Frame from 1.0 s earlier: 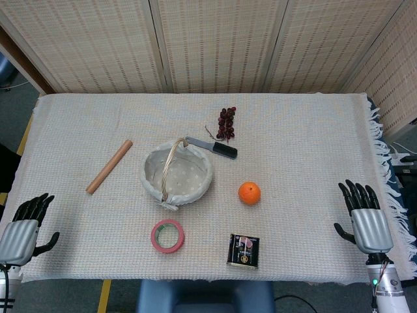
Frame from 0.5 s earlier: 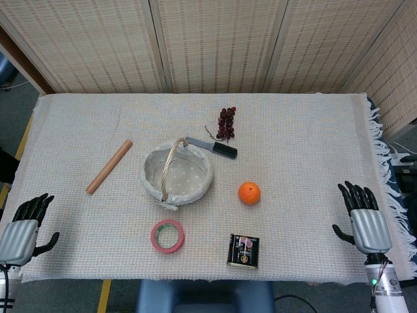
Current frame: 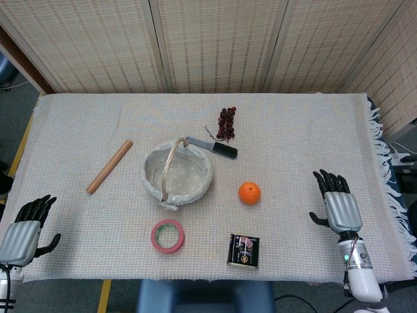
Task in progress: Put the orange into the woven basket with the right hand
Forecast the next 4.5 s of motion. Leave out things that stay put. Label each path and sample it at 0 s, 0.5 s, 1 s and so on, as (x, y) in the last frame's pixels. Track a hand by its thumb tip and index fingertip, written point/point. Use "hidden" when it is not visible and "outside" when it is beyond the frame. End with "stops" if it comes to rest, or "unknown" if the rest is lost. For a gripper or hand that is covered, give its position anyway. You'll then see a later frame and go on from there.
orange: (250, 193) (250, 193) (250, 193) (250, 193) (244, 191) (224, 174) (205, 170) (198, 167) (187, 170) (185, 172)
right robot hand: (311, 213)/(314, 172) (263, 217)/(261, 178) (250, 207)/(249, 169) (241, 206)/(242, 171) (235, 200)/(237, 171) (214, 183)/(216, 156) (195, 179)/(196, 151) (190, 179)/(190, 142) (191, 180)/(190, 141) (249, 195)/(243, 154)

